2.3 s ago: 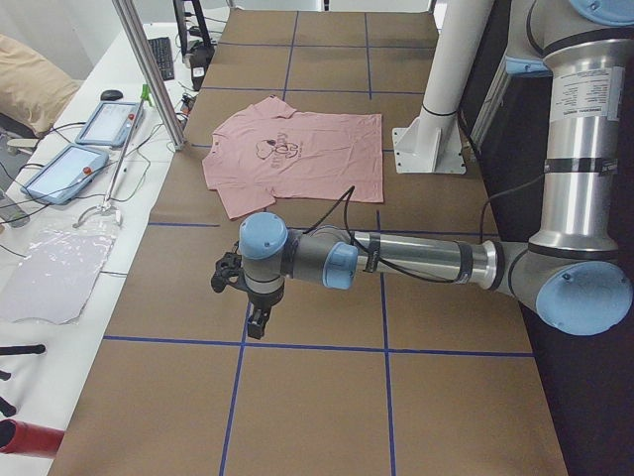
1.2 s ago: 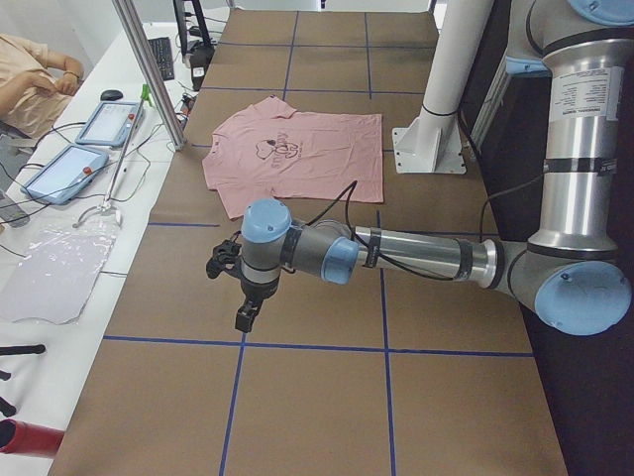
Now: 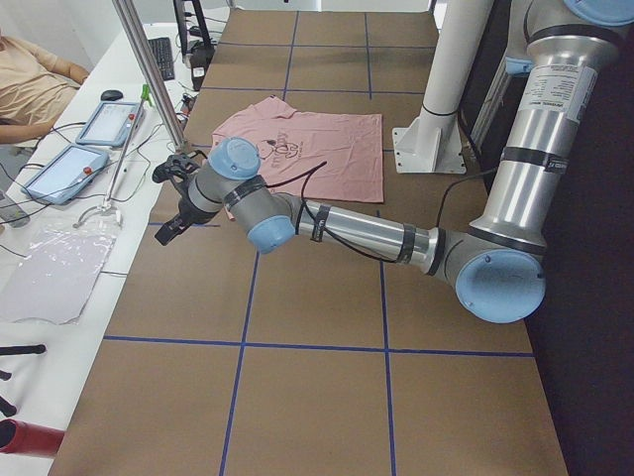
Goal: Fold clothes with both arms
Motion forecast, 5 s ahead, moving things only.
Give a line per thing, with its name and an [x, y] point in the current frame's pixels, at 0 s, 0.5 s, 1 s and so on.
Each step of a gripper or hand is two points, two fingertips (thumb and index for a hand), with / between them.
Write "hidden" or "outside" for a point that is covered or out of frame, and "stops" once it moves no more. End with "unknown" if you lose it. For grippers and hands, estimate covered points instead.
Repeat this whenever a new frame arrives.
robot's left gripper: [164, 242]/[192, 222] [176, 234]/[203, 216] [179, 233]/[206, 215] stops
robot's right gripper: [288, 7]/outside [269, 30]/[268, 22] [260, 67]/[260, 59] [262, 90]/[264, 80] [266, 98]/[269, 88] [272, 100]/[274, 92] [274, 103]/[276, 95] [274, 104]/[275, 96] [273, 103]/[274, 99] [272, 100]/[272, 100] [271, 95]/[271, 95]

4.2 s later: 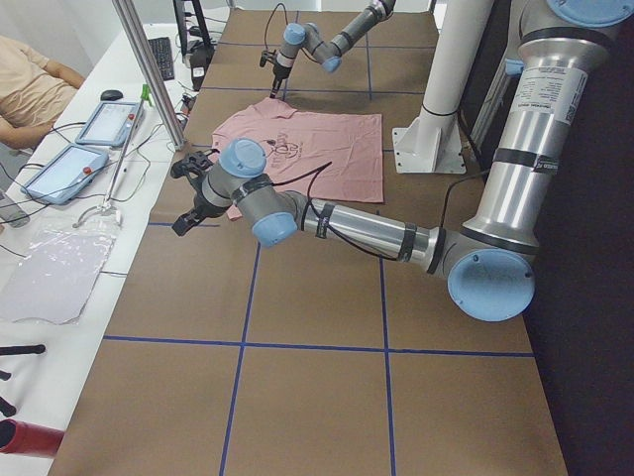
robot's right gripper: [274, 101]/[274, 101] [271, 98]/[271, 98] [272, 96]/[272, 95] [273, 101]/[274, 96] [273, 102]/[274, 97] [273, 103]/[274, 98] [272, 101]/[272, 101] [269, 97]/[269, 97] [263, 107]/[263, 107] [263, 118]/[263, 118] [264, 124]/[265, 119]

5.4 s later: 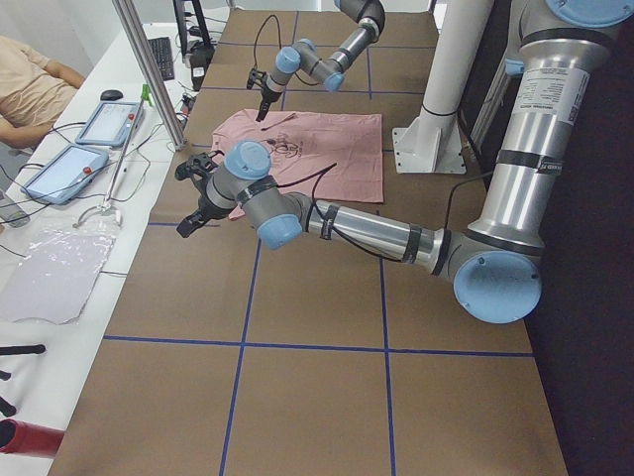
hand on the left: outside outside outside outside [52, 87]/[63, 84] [60, 92]/[71, 91] [68, 97]/[79, 98] [72, 100]/[83, 102] stops
hand on the right: outside outside outside outside [75, 66]/[83, 62] [81, 72]/[89, 69] [87, 78]/[96, 75] [90, 81]/[100, 78] [91, 81]/[101, 78] [85, 79]/[97, 74] [85, 79]/[97, 74]
robot's left gripper: [186, 234]/[212, 216] [208, 222]/[225, 200] [214, 210]/[221, 197] [222, 216]/[226, 204] [227, 218]/[230, 208] [229, 220]/[232, 210] [230, 220]/[233, 212] [231, 220]/[233, 213] [232, 216]/[232, 216] [234, 200]/[234, 200] [243, 175]/[243, 175]
robot's right gripper: [259, 123]/[263, 108] [249, 95]/[250, 82] [254, 63]/[252, 53] stops

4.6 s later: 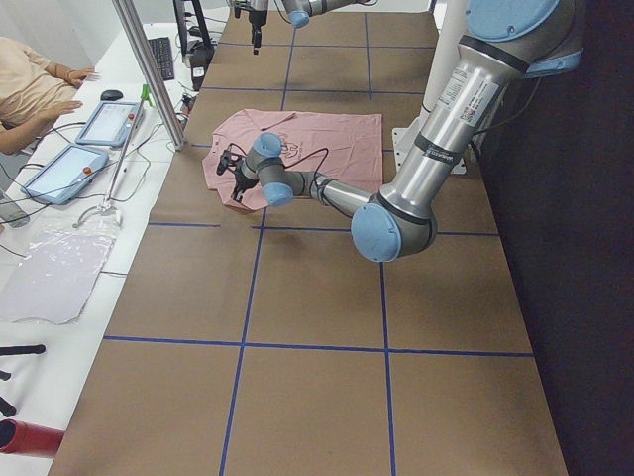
robot's left gripper: [235, 194]/[235, 194] [246, 169]/[246, 169] [248, 158]/[248, 158] [250, 156]/[251, 151] [269, 150]/[275, 132] [307, 153]/[312, 132] [355, 167]/[354, 147] [381, 195]/[378, 179] [386, 201]/[382, 188] stops
robot's right gripper: [257, 59]/[255, 49] [256, 59]/[254, 49] [256, 59]/[254, 49] [256, 59]/[254, 49] [274, 66]/[274, 58] [325, 83]/[326, 75] [362, 99]/[365, 92] [376, 104]/[379, 98] stops

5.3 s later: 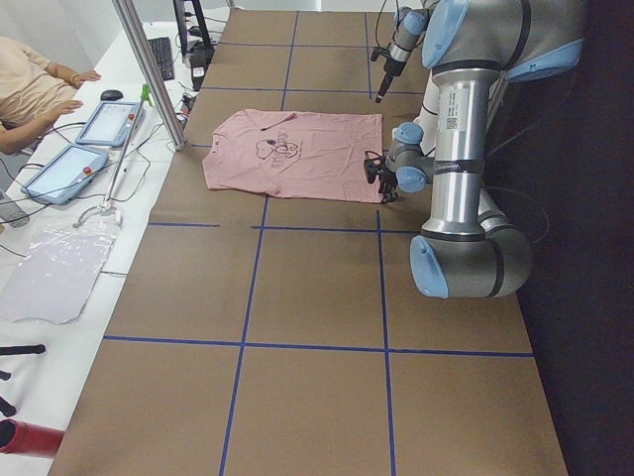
hand on the left: [72, 100]/[83, 102] [72, 100]/[83, 102] [72, 100]/[83, 102] [68, 98]/[79, 101] [65, 97]/[74, 101] [61, 95]/[70, 100] outside outside outside [53, 76]/[61, 82] [42, 71]/[52, 75]
hand on the right: [91, 81]/[101, 77] [91, 81]/[101, 77] [90, 81]/[100, 78] [84, 82]/[93, 80] [77, 83]/[86, 83] [71, 84]/[79, 85] outside outside outside [62, 92]/[64, 97] [52, 79]/[50, 79]
robot's left gripper: [383, 203]/[381, 193] [382, 203]/[380, 193] [382, 203]/[380, 193] [381, 200]/[380, 196] [380, 196]/[380, 196] [380, 195]/[380, 195] [380, 195]/[380, 195] [380, 195]/[380, 195] [380, 195]/[380, 195] [380, 194]/[380, 193] [383, 162]/[383, 161]
robot's right gripper: [378, 105]/[380, 98] [377, 105]/[380, 98] [377, 105]/[380, 98] [377, 105]/[380, 98] [377, 112]/[380, 108] [376, 118]/[379, 114] [375, 119]/[378, 115] [375, 120]/[379, 115] [376, 120]/[378, 117] [376, 117]/[377, 117] [381, 87]/[381, 87]

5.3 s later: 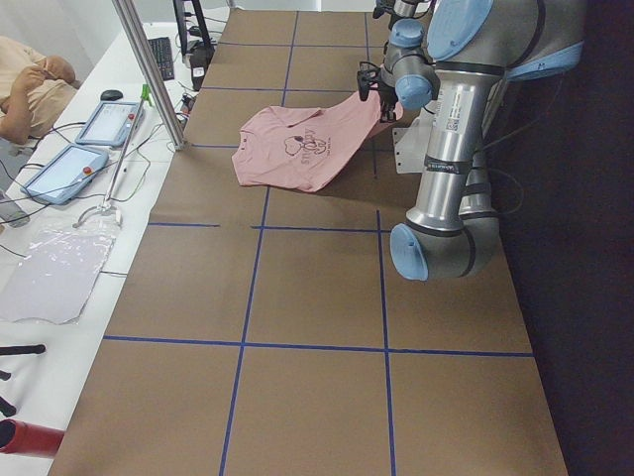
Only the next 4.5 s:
pink printed T-shirt: [308, 142] [300, 145] [293, 149] [289, 149] stops
hand on the left: [36, 68]/[47, 71] [29, 65]/[39, 69] [23, 62]/[32, 66] [22, 62]/[31, 66] [22, 62]/[31, 66] [20, 60]/[29, 65] [19, 59]/[28, 63] [23, 59]/[32, 63] stops
hand on the right: [46, 70]/[41, 67] outside outside outside [37, 60]/[33, 56] [33, 62]/[29, 57] [29, 63]/[25, 58] [29, 58]/[24, 55] stops
robot's left gripper: [382, 124]/[382, 124] [359, 122]/[359, 121] [310, 138]/[310, 138] [279, 150]/[279, 150] [259, 162]/[259, 162] [240, 182]/[242, 173] [240, 184]/[246, 167] [267, 182]/[274, 162] [306, 186]/[308, 169] [317, 190]/[318, 177]
robot's right gripper: [385, 67]/[385, 67] [370, 66]/[370, 66] [321, 75]/[321, 74] [288, 83]/[288, 83] [276, 89]/[276, 89] [261, 108]/[263, 105] [258, 108]/[262, 97] [263, 99]/[265, 87] stops

